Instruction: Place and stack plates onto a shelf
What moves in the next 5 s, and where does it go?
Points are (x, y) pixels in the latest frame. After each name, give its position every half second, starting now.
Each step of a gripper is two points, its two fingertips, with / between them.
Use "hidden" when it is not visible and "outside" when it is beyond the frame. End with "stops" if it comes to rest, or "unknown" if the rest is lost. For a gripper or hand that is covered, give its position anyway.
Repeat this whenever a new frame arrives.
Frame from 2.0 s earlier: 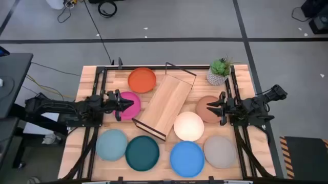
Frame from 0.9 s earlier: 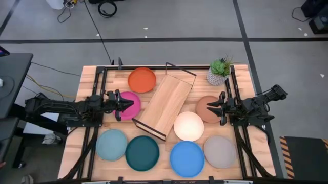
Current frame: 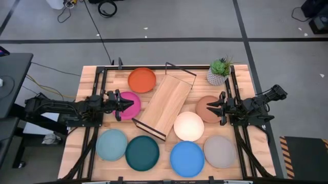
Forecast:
tan plate: (210, 109) (210, 109) (210, 109) (210, 109) (210, 109) (210, 109) (210, 109) (210, 108) (205, 106) (191, 99) (178, 90)
robot's right gripper: (206, 108)/(206, 104) (206, 107)/(206, 104) (208, 105)/(208, 101) (206, 101)/(206, 97) (198, 105)/(199, 103) (207, 118)/(209, 115) (210, 126)/(212, 119) (212, 124)/(212, 122) (209, 120)/(210, 119) (188, 113)/(188, 113) (181, 102)/(181, 102)

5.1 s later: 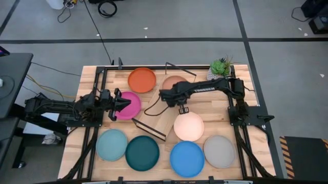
cream plate: (189, 126) (189, 126) (189, 126) (189, 126) (188, 126) (190, 124) (198, 118) (191, 106) (177, 92) (173, 86) (174, 86)
robot's right gripper: (181, 101)/(181, 101) (183, 102)/(183, 98) (190, 121)/(189, 116) (203, 130)/(200, 126) (204, 134)/(201, 130) (204, 133)/(203, 132) (208, 130)/(208, 130) (205, 121)/(205, 121) (188, 101)/(187, 101) (182, 98)/(182, 97) (181, 98)/(180, 95)

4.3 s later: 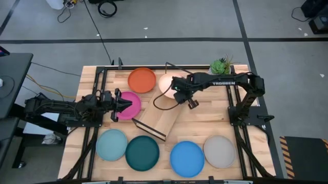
orange plate: (142, 80) (142, 80) (142, 80) (142, 80) (142, 80) (142, 80) (142, 80) (142, 79) (141, 79) (144, 89) (147, 97)
robot's left gripper: (132, 102)/(132, 104) (133, 103)/(133, 104) (133, 103)/(133, 105) (133, 103)/(133, 104) (135, 95)/(135, 96) (137, 90)/(137, 91) (137, 89)/(138, 90) (143, 89)/(145, 93) (141, 90)/(142, 93) (139, 91)/(139, 92) (133, 108)/(133, 108)
robot's right gripper: (182, 98)/(182, 98) (182, 97)/(181, 95) (184, 98)/(184, 96) (182, 95)/(182, 94) (181, 92)/(181, 92) (183, 105)/(183, 105) (183, 109)/(183, 109) (185, 109)/(185, 109) (184, 112)/(184, 112) stops

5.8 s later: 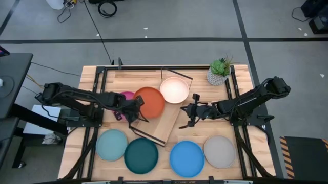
orange plate: (149, 102) (154, 102) (158, 101) (160, 101) (162, 101) (165, 107) (164, 114) (161, 118) (160, 121) (160, 123) (158, 122)
robot's left gripper: (137, 110)/(136, 110) (143, 110)/(142, 110) (145, 111)/(145, 111) (148, 112)/(147, 112) (150, 107)/(148, 111) (142, 103)/(140, 111) (138, 90)/(139, 99) (138, 88)/(139, 97) (138, 88)/(139, 97) (138, 90)/(139, 99) (138, 93)/(139, 100)
robot's right gripper: (180, 108)/(180, 108) (175, 110)/(175, 107) (174, 109)/(173, 102) (169, 107)/(168, 103) (170, 107)/(169, 104) (174, 114)/(173, 112) (172, 122)/(171, 120) (167, 127)/(166, 126) (167, 129)/(165, 127) (173, 130)/(170, 127) (174, 126)/(171, 122)

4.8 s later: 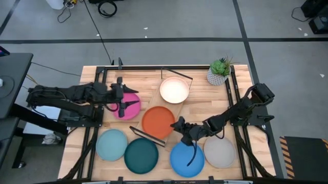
magenta plate: (126, 105) (126, 105) (126, 105) (126, 105) (126, 105) (127, 104) (131, 100) (134, 96) (140, 99) (149, 111) (156, 121)
robot's left gripper: (139, 92)/(140, 101) (128, 102)/(129, 109) (125, 112)/(125, 119) (127, 105)/(129, 111) (126, 94)/(128, 98) (123, 93)/(125, 97) (123, 95)/(123, 96) (123, 87)/(123, 87) (141, 86)/(141, 86) (151, 100)/(151, 101) (155, 104)/(155, 106)
robot's right gripper: (174, 129)/(171, 126) (177, 123)/(176, 119) (182, 123)/(182, 118) (183, 126)/(182, 120) (182, 126)/(181, 121) (181, 126)/(180, 121) (181, 127)/(179, 121) (180, 126)/(179, 120) (181, 120)/(181, 114) stops

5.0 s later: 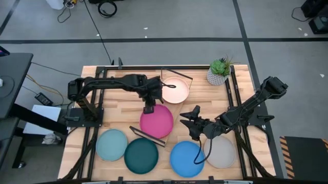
dark teal plate: (141, 156) (141, 156) (141, 156) (141, 156) (141, 156) (141, 156) (141, 156) (142, 149) (145, 138) (150, 110) (154, 106)
robot's left gripper: (155, 104)/(155, 106) (160, 101)/(158, 106) (151, 133)/(148, 139) (138, 155)/(136, 160) (133, 166)/(132, 172) (132, 169)/(132, 175) (134, 169)/(132, 174) (133, 173)/(133, 174) outside (150, 125)/(150, 126) (160, 119)/(160, 119)
robot's right gripper: (180, 120)/(180, 114) (182, 120)/(182, 114) (186, 120)/(186, 114) (187, 117)/(187, 111) (182, 109)/(182, 104) (179, 104)/(180, 99) (178, 104)/(178, 99) (177, 105)/(178, 100) (177, 105)/(177, 100) (182, 103)/(183, 98) (187, 100)/(188, 95)

